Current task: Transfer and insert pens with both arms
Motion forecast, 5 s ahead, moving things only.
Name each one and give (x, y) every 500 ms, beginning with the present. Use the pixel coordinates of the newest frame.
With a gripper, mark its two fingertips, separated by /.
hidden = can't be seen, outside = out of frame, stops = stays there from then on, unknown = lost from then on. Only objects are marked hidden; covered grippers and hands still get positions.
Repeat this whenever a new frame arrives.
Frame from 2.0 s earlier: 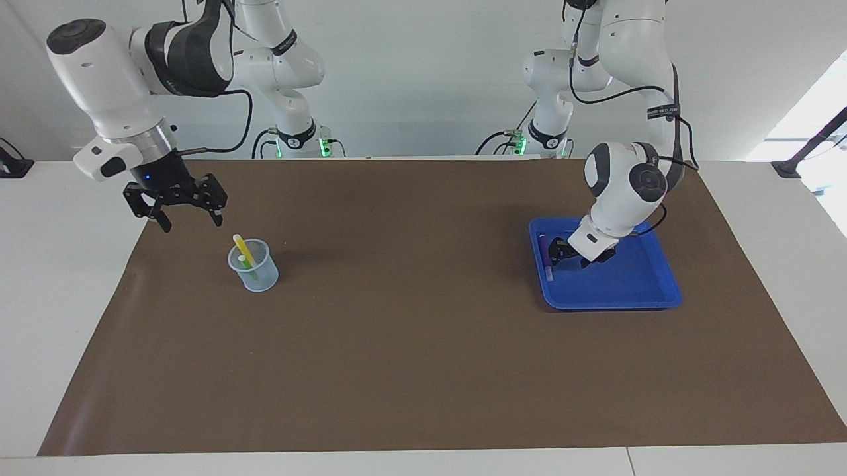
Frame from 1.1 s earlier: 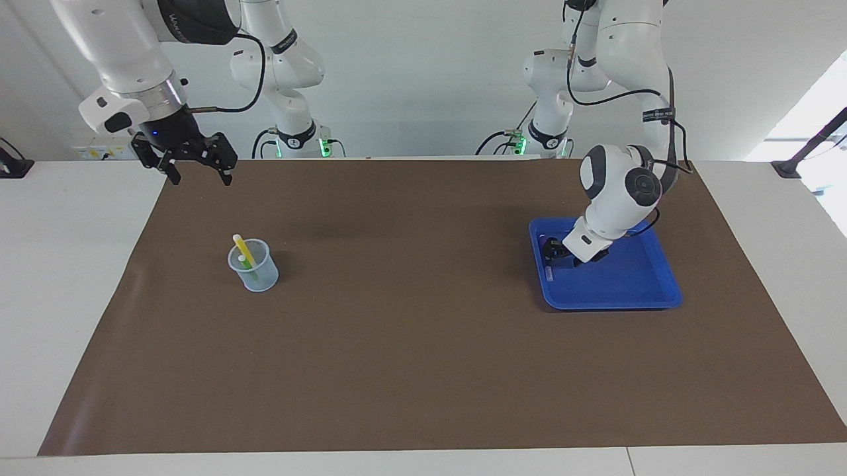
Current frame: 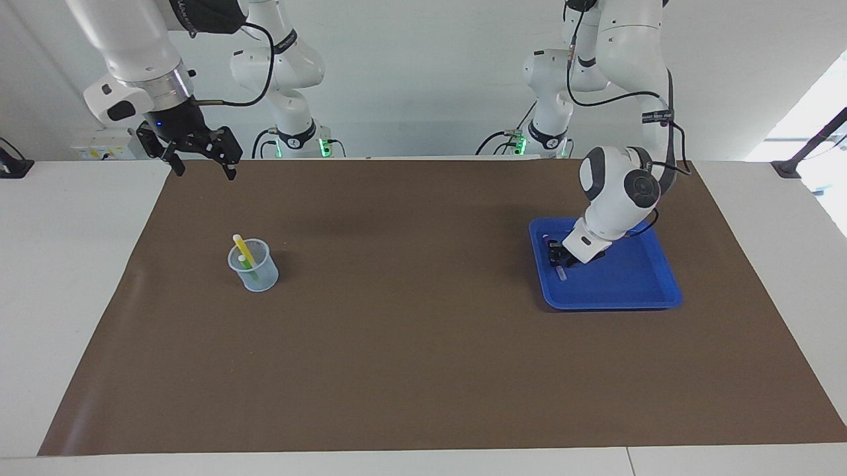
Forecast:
purple pen: (555, 258) (558, 257) (564, 257) (580, 233) (544, 205) (472, 183) (425, 168) (416, 165) stops
robot's left gripper: (551, 264)/(568, 265) (556, 264)/(563, 265) (561, 264)/(567, 264) (587, 243)/(593, 243) (549, 216)/(552, 213) (481, 194)/(481, 188) (424, 175)/(424, 169) stops
robot's right gripper: (182, 172)/(230, 176) (178, 166)/(227, 170) (180, 167)/(229, 171) (182, 168)/(231, 171) (220, 168)/(264, 164) (294, 166)/(330, 157) (364, 169)/(398, 160) (382, 166)/(418, 156) (377, 162)/(416, 149) (383, 162)/(422, 148) (385, 164)/(423, 150)

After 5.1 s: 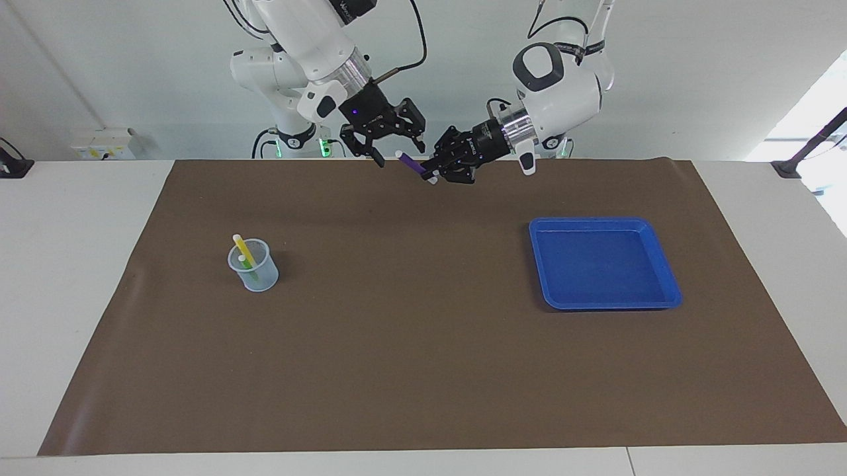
purple pen: (417, 168) (414, 168) (409, 170) (358, 193) (287, 215) (248, 226) (239, 235) (243, 243) (249, 250) (252, 258) (255, 261)
robot's left gripper: (422, 177)/(420, 171) (420, 177)/(418, 171) (422, 180)/(418, 170) (436, 193)/(423, 159) (484, 223)/(458, 192) (492, 227)/(464, 198) (491, 224)/(463, 194) (500, 226)/(470, 197) (521, 233)/(487, 206) (525, 235)/(506, 207) (558, 227)/(558, 200)
robot's right gripper: (385, 164)/(422, 151) (402, 165)/(411, 162) (399, 167)/(407, 164) (352, 192)/(360, 190) (276, 212)/(284, 210) (235, 221)/(244, 218) (227, 230)/(236, 227) (233, 240)/(241, 238) (242, 248)/(250, 246) (245, 255)/(253, 252) (249, 256)/(256, 254)

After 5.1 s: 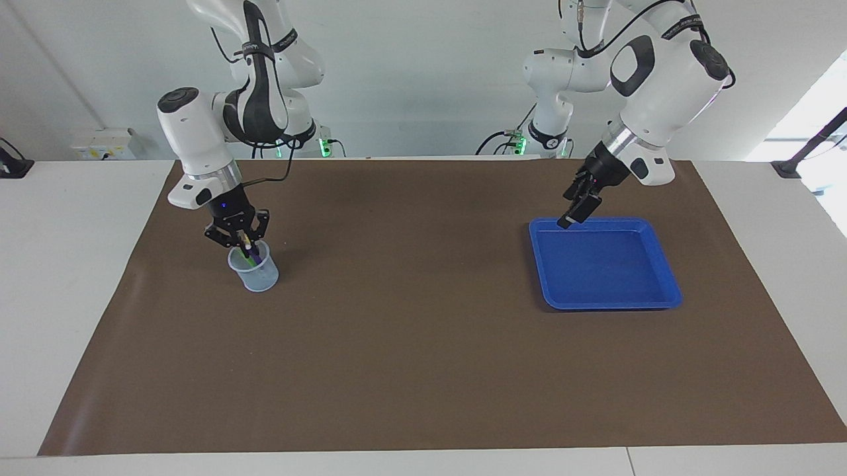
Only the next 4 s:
robot's left gripper: (562, 226)/(566, 199) (593, 204)/(624, 189) (590, 181)/(629, 175) (592, 181)/(633, 176) (601, 173)/(642, 167) stops
robot's right gripper: (249, 256)/(257, 254) (242, 257)/(263, 251) (222, 258)/(264, 246) (193, 241)/(237, 230) (154, 201)/(203, 200) (155, 188)/(204, 190) (175, 184)/(222, 187) (183, 184)/(231, 187) (185, 183)/(233, 185)

